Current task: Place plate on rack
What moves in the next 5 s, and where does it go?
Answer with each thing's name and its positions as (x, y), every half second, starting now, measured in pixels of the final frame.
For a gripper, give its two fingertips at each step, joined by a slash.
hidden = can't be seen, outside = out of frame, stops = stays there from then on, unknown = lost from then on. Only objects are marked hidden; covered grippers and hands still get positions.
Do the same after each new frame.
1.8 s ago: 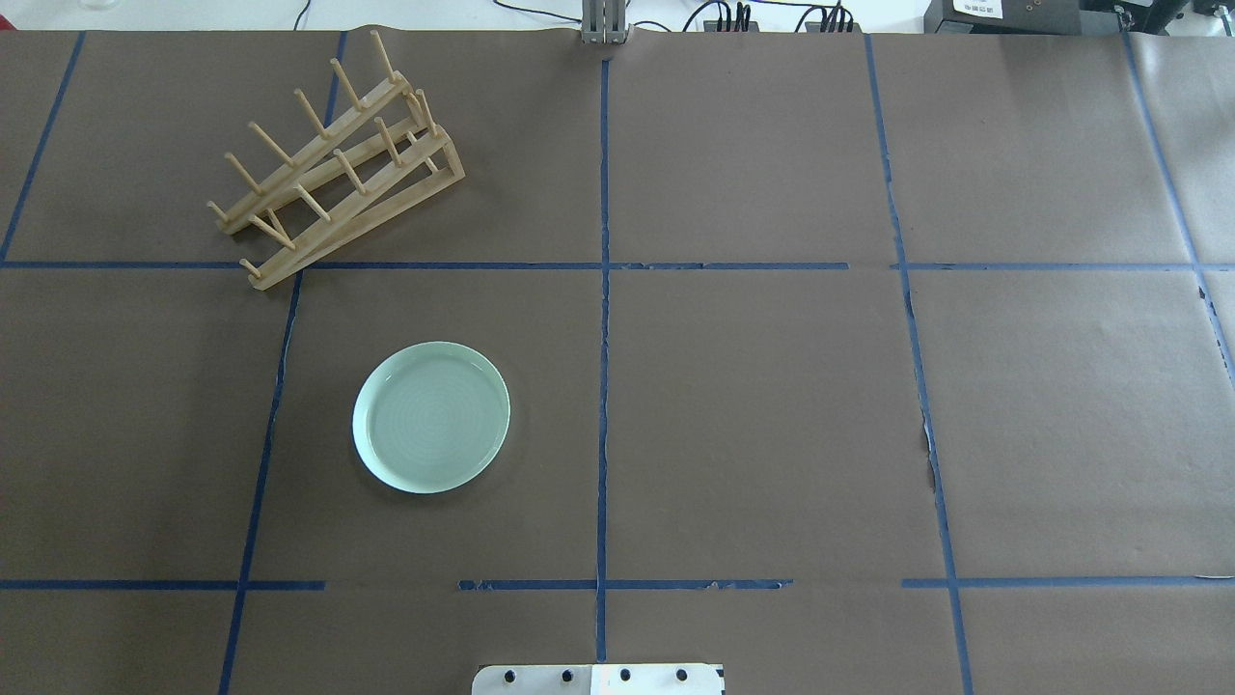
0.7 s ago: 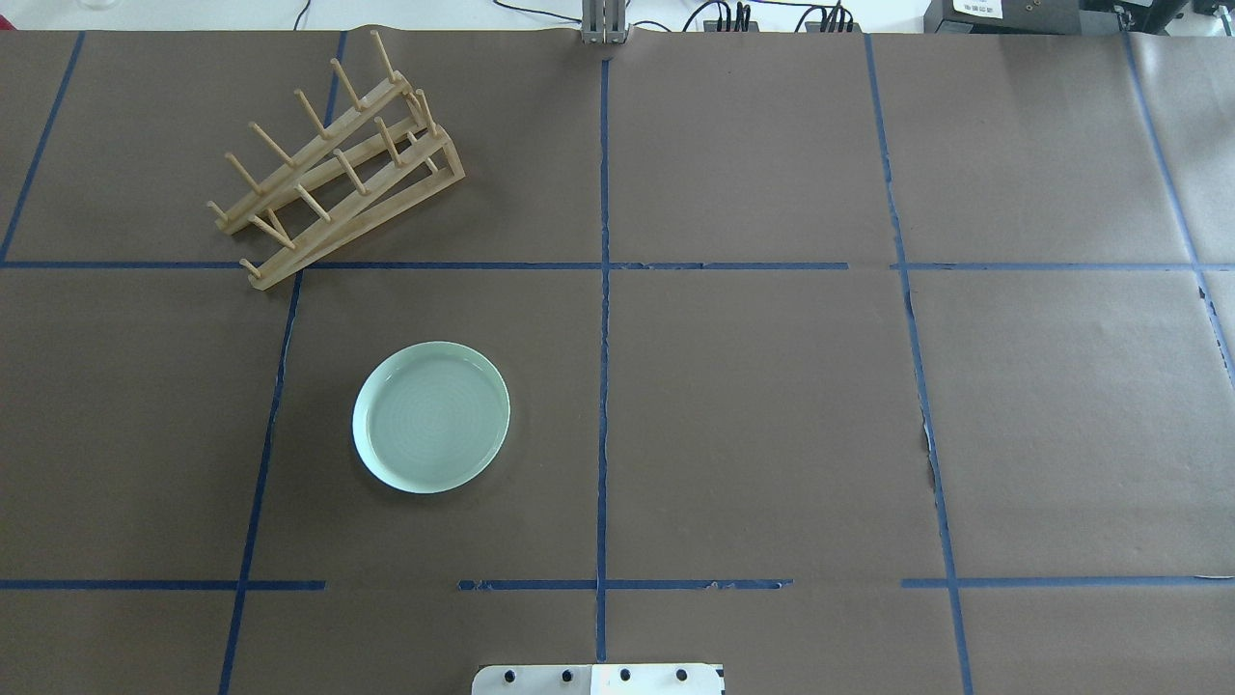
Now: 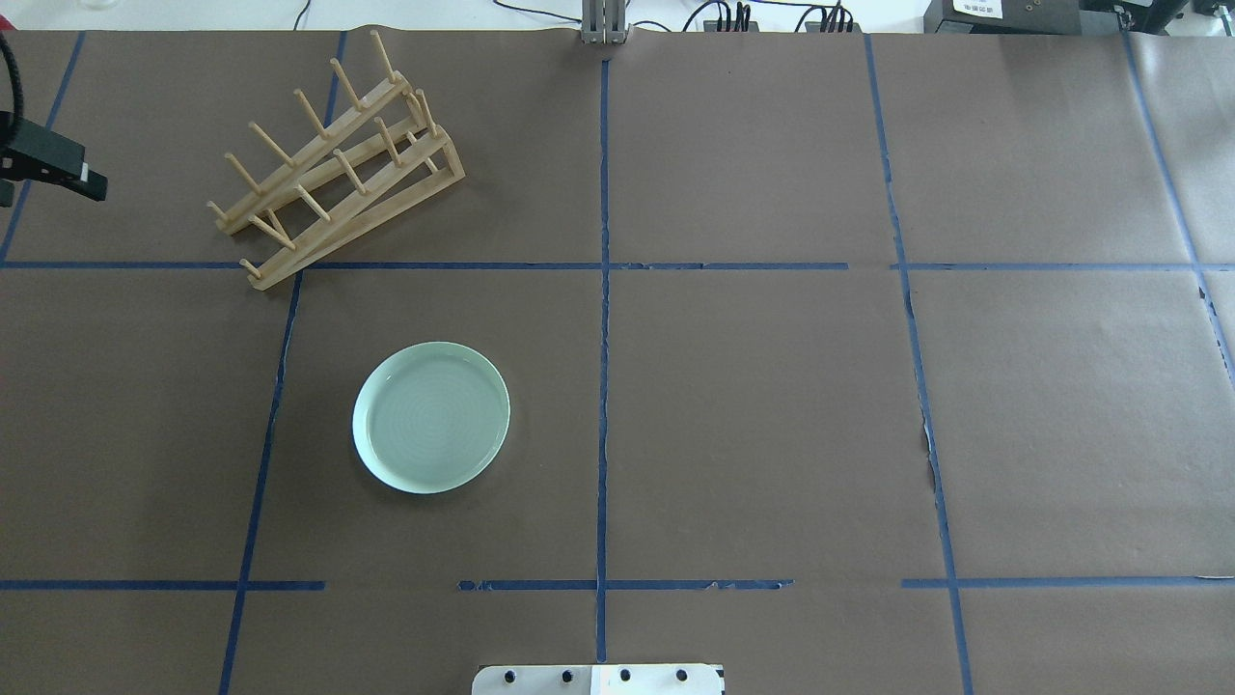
pale green plate: (430, 417) (430, 417) (430, 417) (430, 417) (430, 417) (430, 417) (430, 417) (430, 417) (423, 399) (348, 241) (332, 126)
robot's left gripper: (18, 196)/(104, 192) (191, 243)/(276, 242) (310, 297)/(392, 299) (400, 355)/(476, 356) (449, 402)/(521, 402) (459, 411)/(526, 411) (473, 413)/(518, 412) (495, 413)/(500, 413) (487, 381)/(490, 381) (427, 207)/(430, 207) (395, 56)/(398, 55)

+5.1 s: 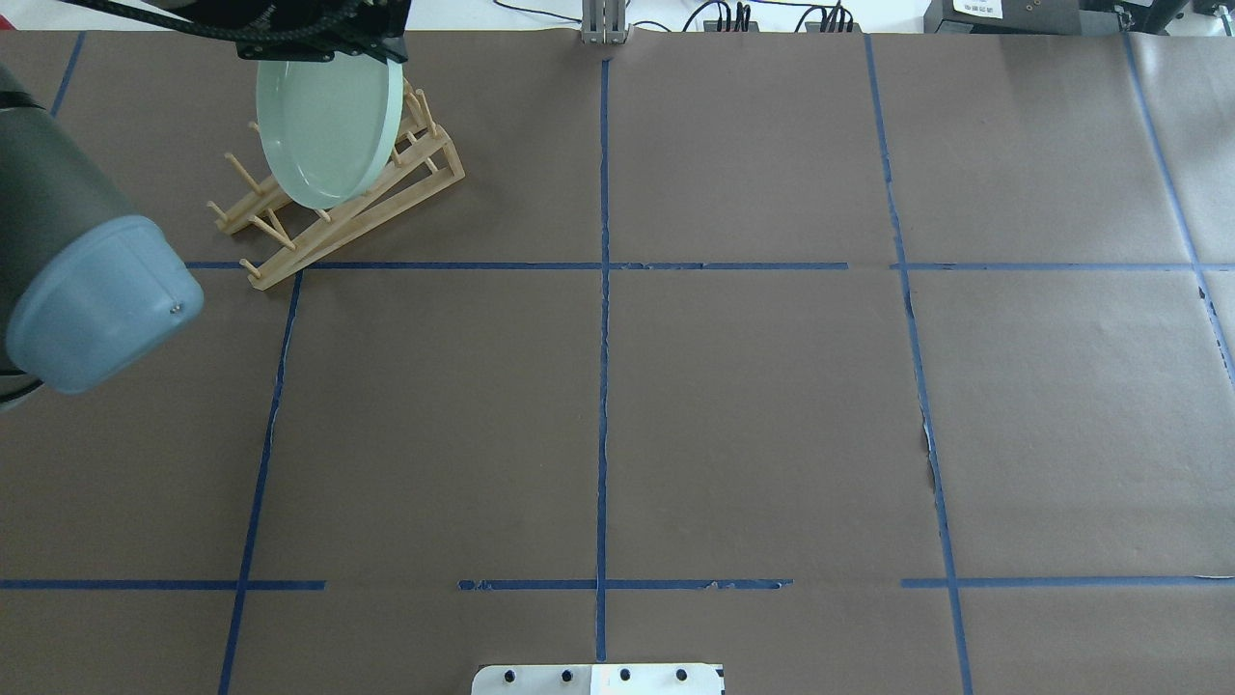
pale green plate: (330, 110) (336, 74) (341, 38) (344, 10) (343, 7) (350, 6) (357, 11) (365, 35) (373, 58) (376, 71) (384, 75)
robot's left gripper: (388, 39)/(391, 38) outside outside outside outside outside outside outside outside (361, 17)/(361, 15) (354, 47)/(365, 11)

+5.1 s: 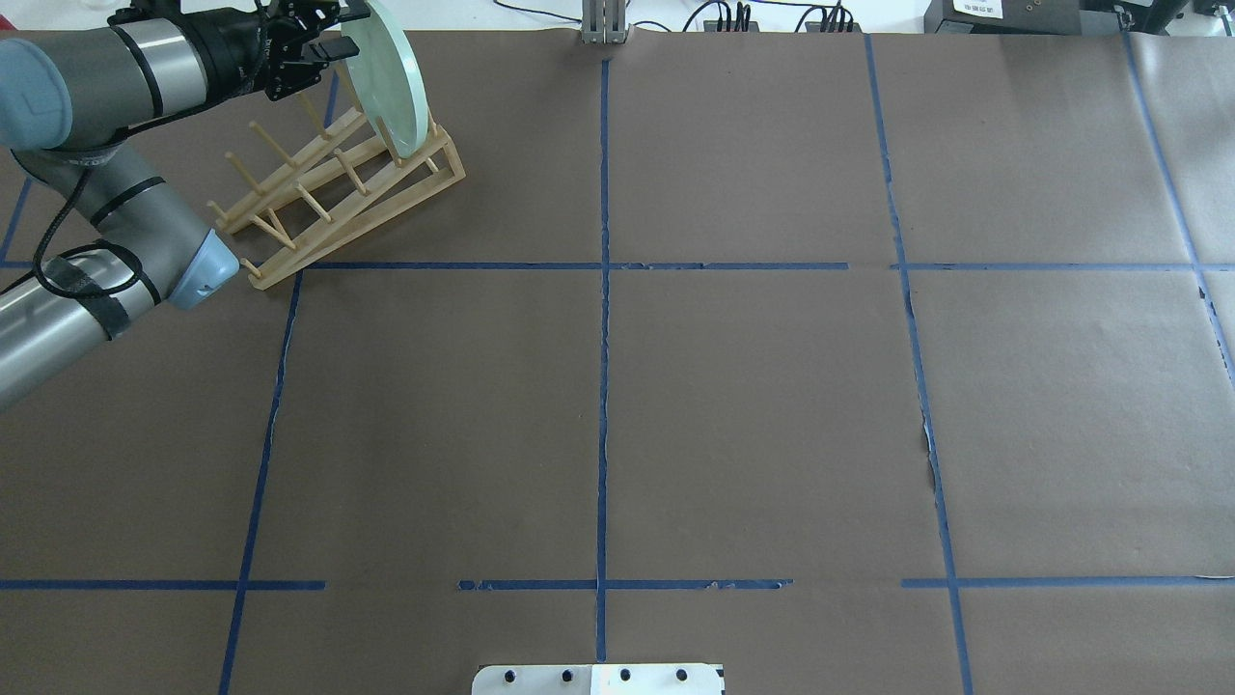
robot's left gripper: (351, 51)/(364, 9) (328, 54)/(349, 3) (226, 46)/(261, 8) outside outside outside outside outside stops

